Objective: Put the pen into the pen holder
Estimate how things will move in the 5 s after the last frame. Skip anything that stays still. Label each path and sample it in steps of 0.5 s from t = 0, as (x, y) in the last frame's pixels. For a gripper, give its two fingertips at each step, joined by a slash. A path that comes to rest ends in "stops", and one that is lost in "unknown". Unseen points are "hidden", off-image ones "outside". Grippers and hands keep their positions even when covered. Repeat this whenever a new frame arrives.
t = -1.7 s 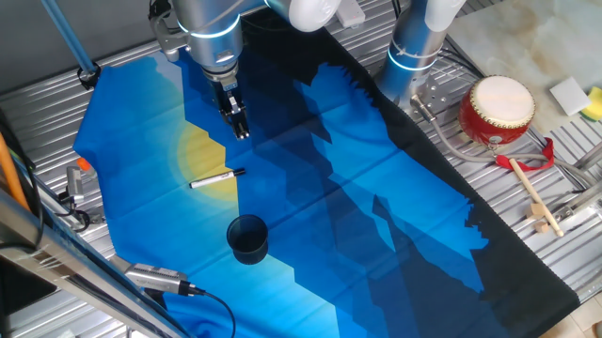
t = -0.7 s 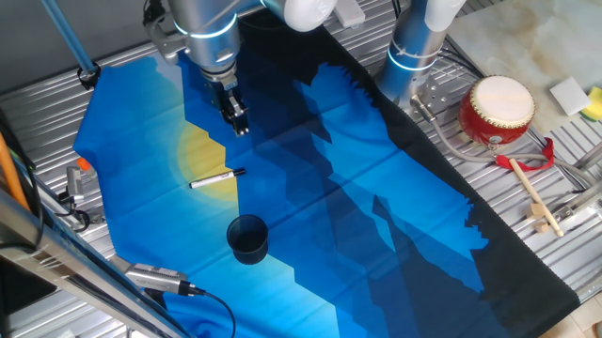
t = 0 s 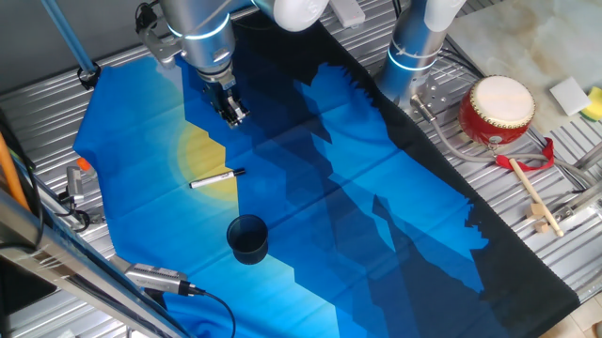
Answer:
gripper: (235, 129)/(232, 127) (232, 128)/(232, 128) (231, 128)/(231, 128) (231, 128)/(231, 128) (231, 128)/(231, 128) (231, 128)/(231, 128) (232, 128)/(232, 128) (230, 128)/(230, 128) (222, 135)/(222, 135) (214, 157)/(214, 157) (210, 171)/(210, 171)

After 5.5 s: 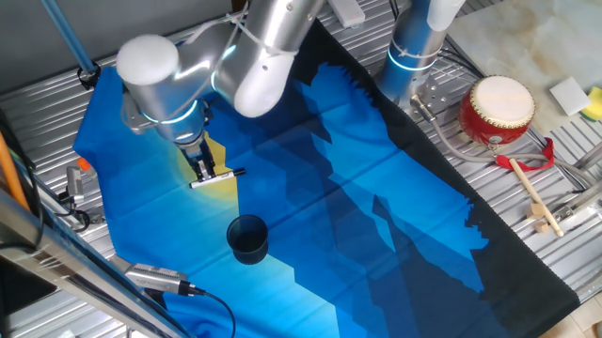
white marker pen with black cap: (217, 178) (217, 178) (217, 178) (217, 178) (218, 179) (215, 173) (211, 158) (218, 156) (231, 172) (231, 182) (230, 185)
gripper: (212, 179)/(212, 179) (214, 184)/(214, 184) (214, 183)/(214, 183) (217, 189)/(213, 177) (216, 188)/(214, 182) (212, 180)/(211, 177) (205, 162)/(204, 159) (212, 158)/(211, 154) (228, 176)/(227, 172) (226, 187)/(225, 183) (227, 188)/(226, 184)

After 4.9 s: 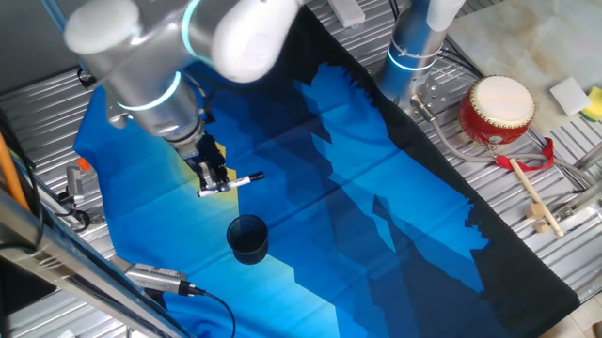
white marker pen with black cap: (230, 185) (230, 185) (229, 185) (230, 184) (233, 186) (239, 196) (247, 207) (247, 212) (247, 211) (253, 214) (265, 224)
gripper: (226, 188)/(225, 184) (226, 188)/(225, 184) (227, 187)/(226, 183) (227, 187)/(225, 183) (226, 188)/(223, 184) (240, 209)/(237, 205) (244, 212)/(242, 208) (244, 216)/(243, 212) (245, 215)/(243, 211) (246, 215)/(243, 212) (265, 231)/(262, 227)

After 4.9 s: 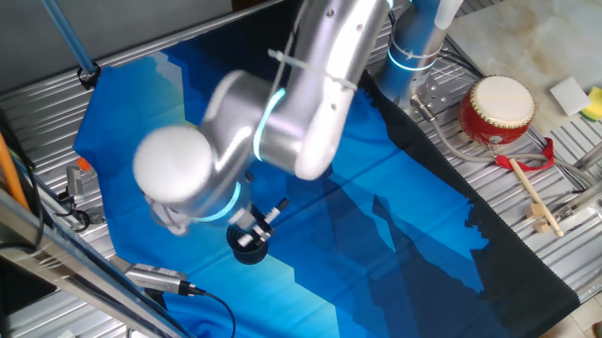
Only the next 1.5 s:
white marker pen with black cap: (263, 223) (271, 229) (256, 244) (255, 250)
black pen holder: (247, 239) (257, 247) stops
gripper: (262, 228)/(259, 225) (268, 236)/(265, 232) (255, 242)/(253, 239) (236, 252)/(228, 239)

